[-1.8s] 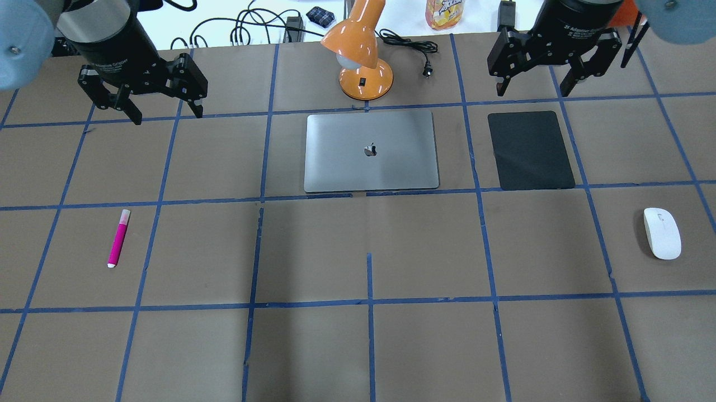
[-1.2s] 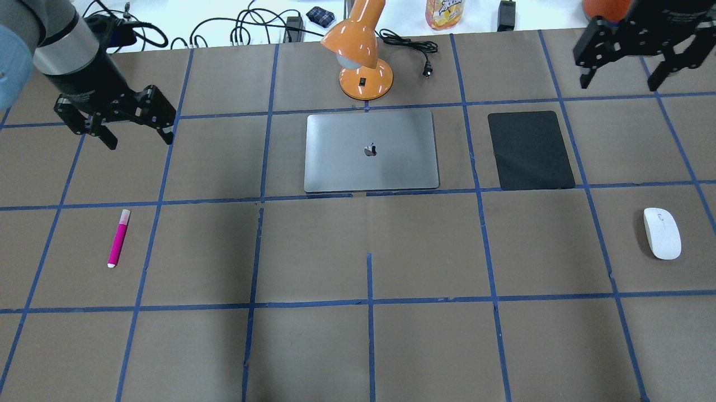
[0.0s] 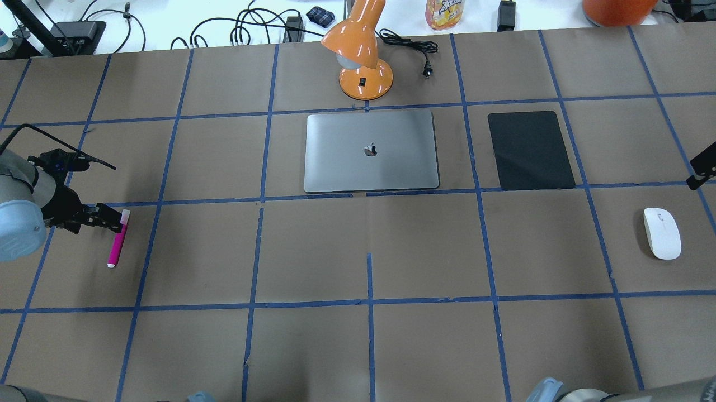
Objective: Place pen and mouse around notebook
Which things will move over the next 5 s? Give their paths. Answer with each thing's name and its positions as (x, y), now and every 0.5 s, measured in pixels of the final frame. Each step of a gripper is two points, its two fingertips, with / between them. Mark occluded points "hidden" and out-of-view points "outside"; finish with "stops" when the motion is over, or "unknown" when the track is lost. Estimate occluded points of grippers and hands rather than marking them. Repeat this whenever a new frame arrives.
pink pen: (119, 238) (119, 238) (119, 238) (119, 238) (119, 238) (117, 238) (115, 235) (157, 234) (213, 234) (268, 233) (319, 223)
white computer mouse: (662, 233) (662, 233) (662, 233) (664, 232) (671, 228) (664, 190) (601, 147) (569, 138) (549, 138) (530, 138) (530, 138)
robot's left gripper: (81, 230)/(120, 229) (82, 230)/(121, 230) (90, 233)/(128, 233) (101, 232)/(136, 232) (105, 234)/(133, 235) (112, 234)/(126, 234) (115, 230)/(122, 230) (130, 218)/(137, 218) (186, 213)/(193, 211) (260, 230)/(266, 224) (315, 224)/(318, 216)
robot's right gripper: (692, 185)/outside (672, 211)/outside (652, 225)/(695, 227) (646, 228)/(686, 229) (651, 227)/(679, 228) (648, 185)/(677, 184) (583, 137)/(610, 136) (535, 124)/(561, 123) (518, 134)/(542, 135) (516, 127)/(553, 127) (536, 104)/(584, 103)

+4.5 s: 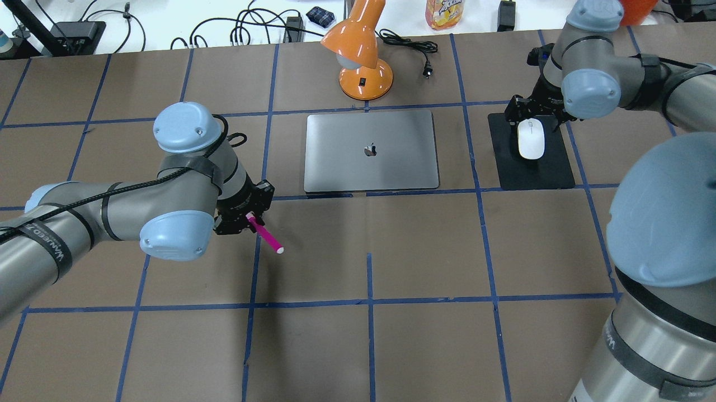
pink pen: (265, 233) (315, 224) (352, 222) (360, 231) stops
robot's left gripper: (256, 229)/(262, 224) (312, 224)/(315, 217) (345, 227)/(347, 220) (353, 235)/(354, 228) (354, 241)/(356, 225) (331, 224)/(341, 192) (258, 192)/(283, 156) (208, 170)/(245, 138) (186, 144)/(234, 121) (182, 136)/(236, 130) (172, 128)/(226, 132)
robot's right gripper: (516, 128)/(552, 128) (536, 105)/(583, 104) (514, 119)/(571, 114) (509, 137)/(567, 132) (507, 128)/(567, 128) stops

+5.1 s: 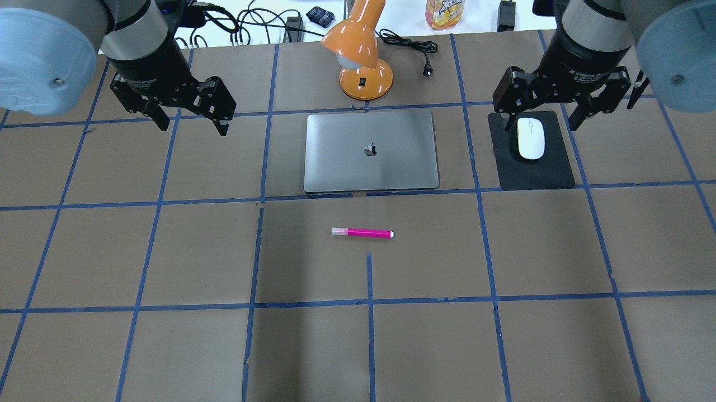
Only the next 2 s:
robot's left gripper: (170, 127)/(224, 132) (166, 123)/(219, 130) (165, 116)/(219, 121) (152, 118)/(206, 118) (144, 122)/(199, 121)

